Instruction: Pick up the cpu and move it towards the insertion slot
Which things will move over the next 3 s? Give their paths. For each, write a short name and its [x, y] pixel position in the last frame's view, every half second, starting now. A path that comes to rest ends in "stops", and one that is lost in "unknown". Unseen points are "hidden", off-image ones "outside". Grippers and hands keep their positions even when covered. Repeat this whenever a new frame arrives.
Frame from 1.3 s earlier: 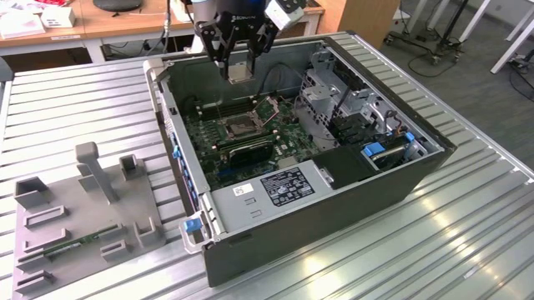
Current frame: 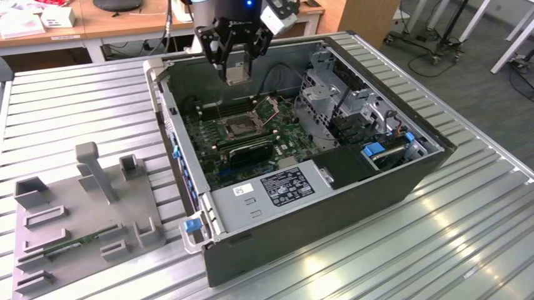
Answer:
silver square CPU: [237, 75] [241, 75] [244, 76] [247, 77] stops

